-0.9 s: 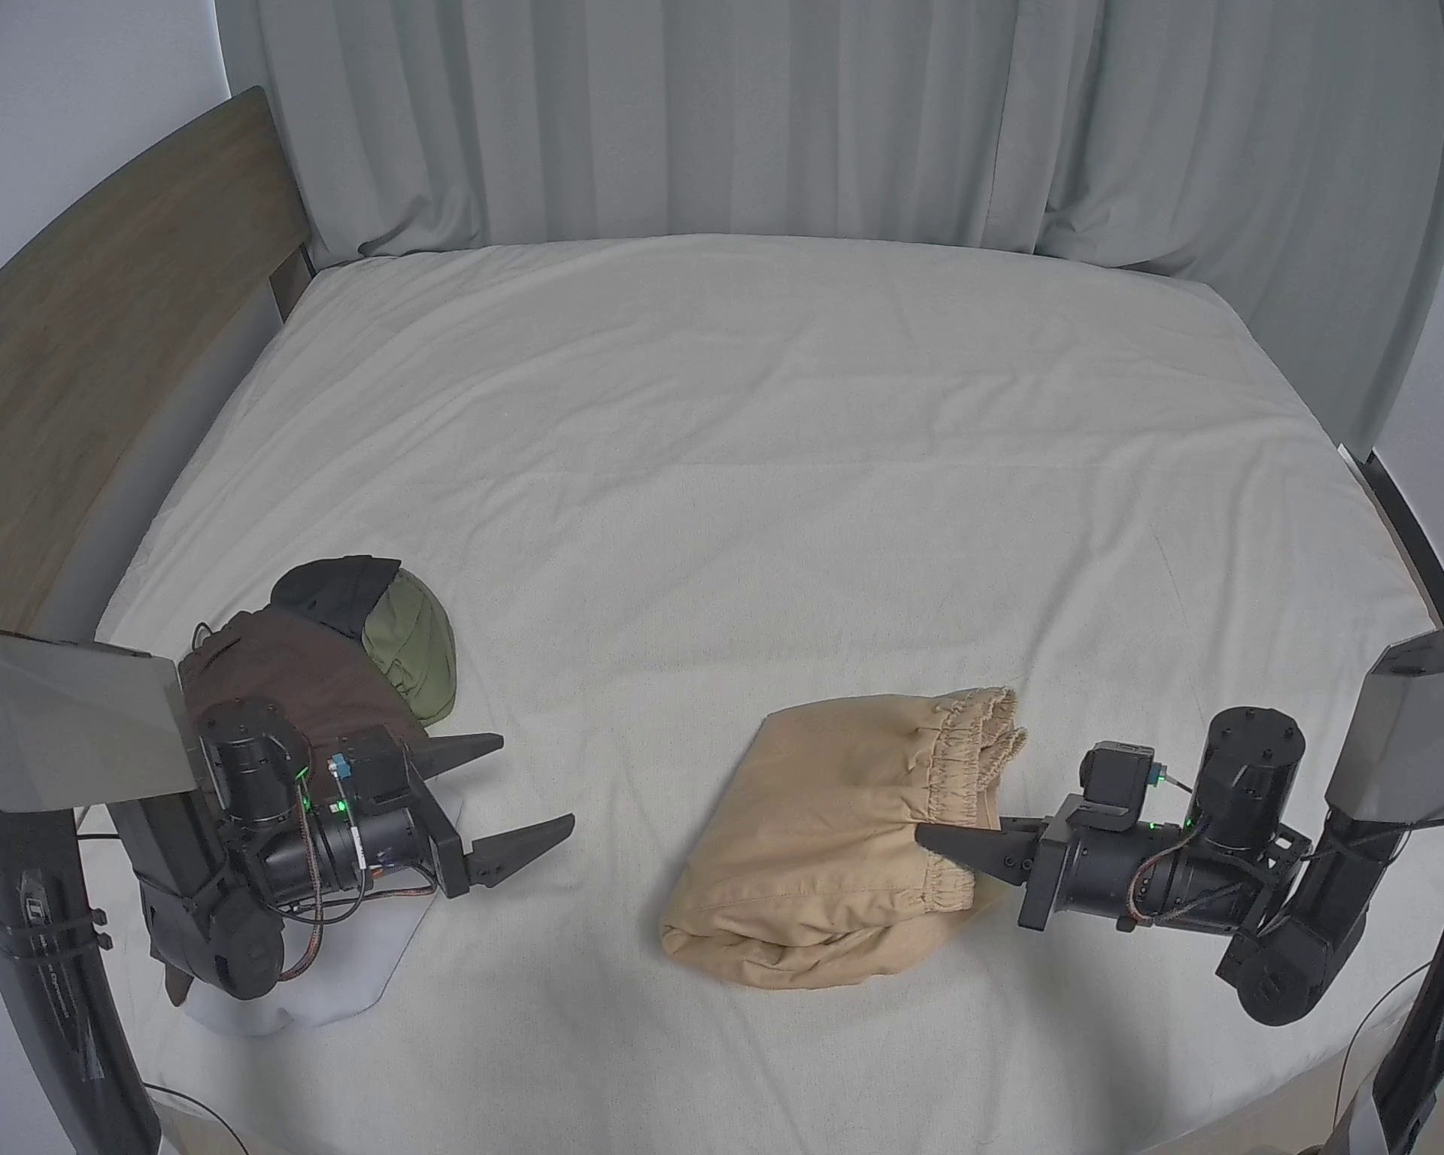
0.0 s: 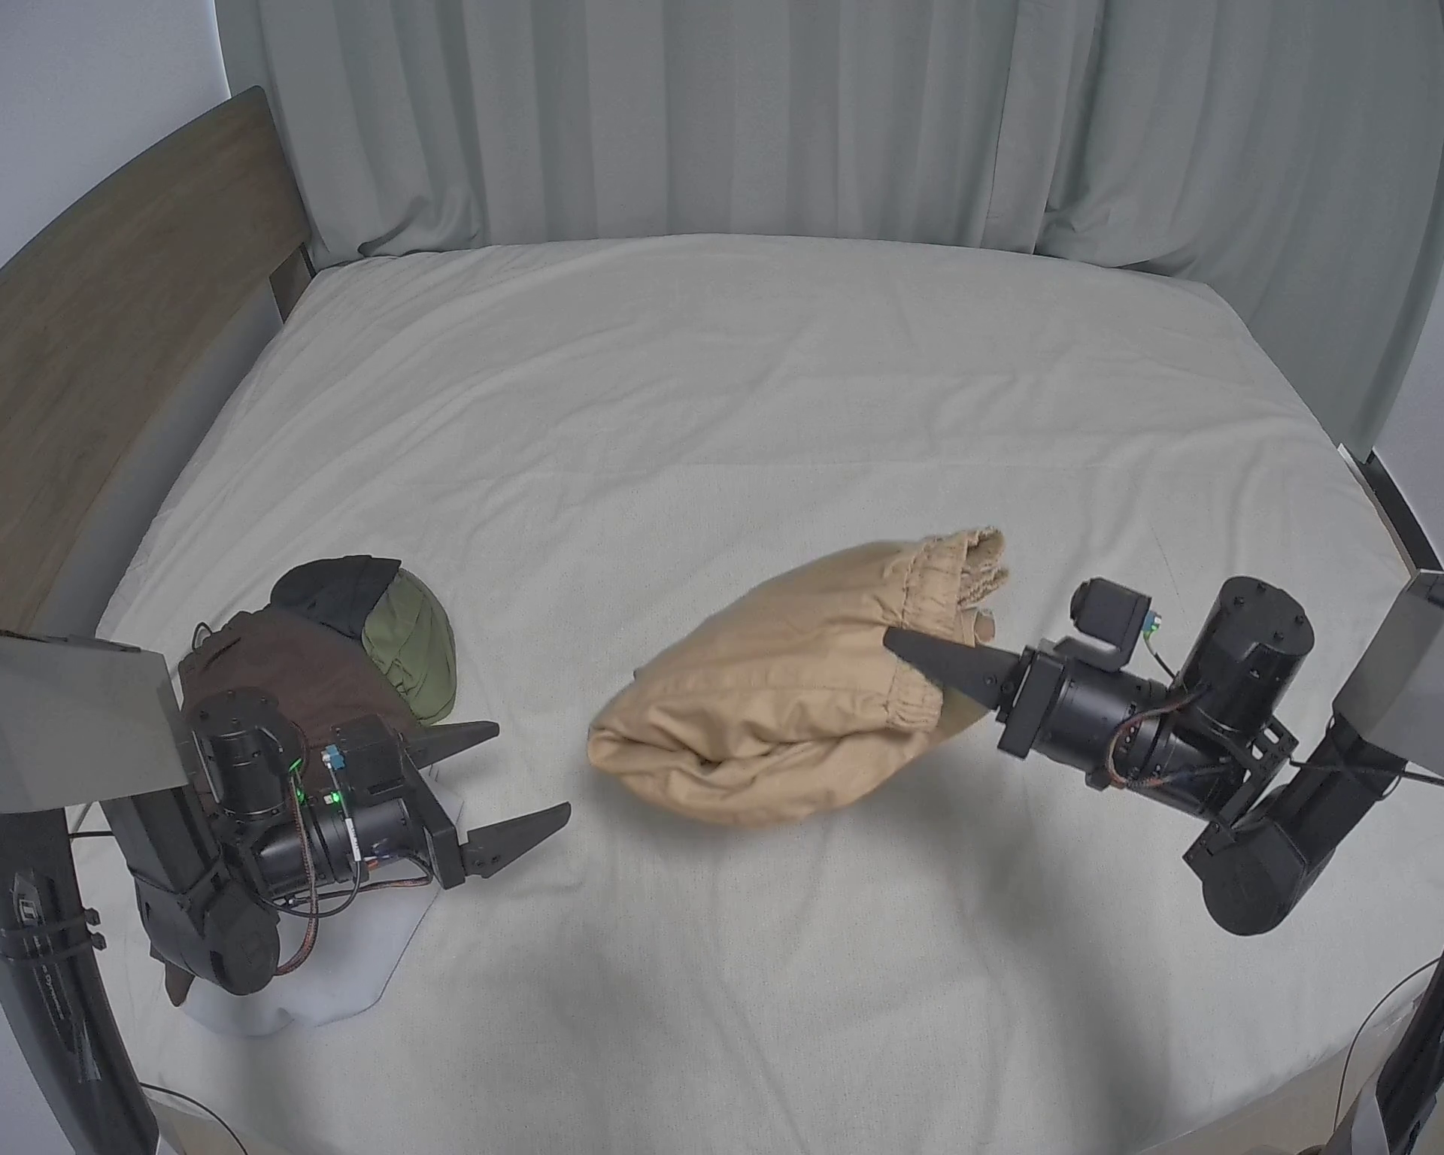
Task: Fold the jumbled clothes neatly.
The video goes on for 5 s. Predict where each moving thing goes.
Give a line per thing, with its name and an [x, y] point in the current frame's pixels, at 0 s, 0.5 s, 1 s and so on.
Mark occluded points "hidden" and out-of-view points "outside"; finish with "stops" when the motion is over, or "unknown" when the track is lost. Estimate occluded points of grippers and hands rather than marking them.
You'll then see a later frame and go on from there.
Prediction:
folded tan shorts: [808, 684] [778, 620] [753, 566] [747, 521] [749, 522] [756, 558] [764, 586] [772, 614] stops
robot's right gripper: [930, 644] [889, 528] [845, 526] [835, 473] [830, 457] [843, 570] [851, 627] [864, 648] [913, 586] [859, 578] [851, 627]

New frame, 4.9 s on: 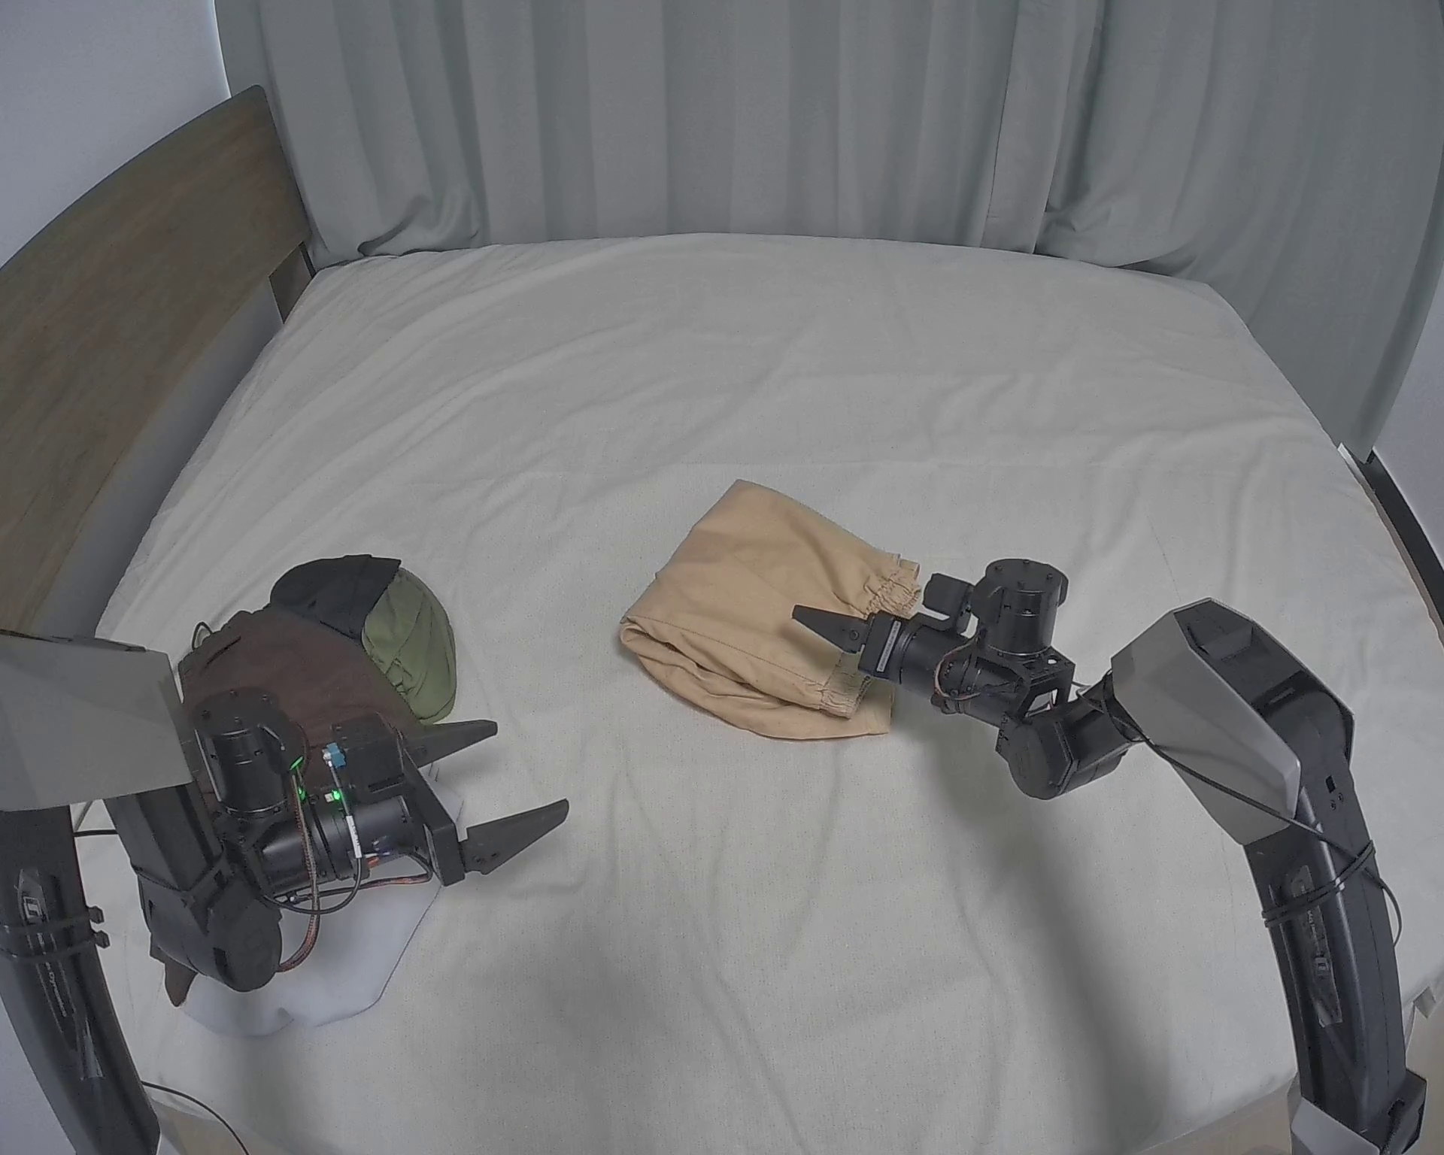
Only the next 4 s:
robot's left gripper: [502, 778] [496, 751] [420, 651] [213, 720] [69, 925] [98, 1034] [147, 1056] [101, 1025] unknown
robot's right gripper: [850, 624] [853, 575] [994, 468] [1375, 467] outside outside [1409, 965] [1411, 965] unknown

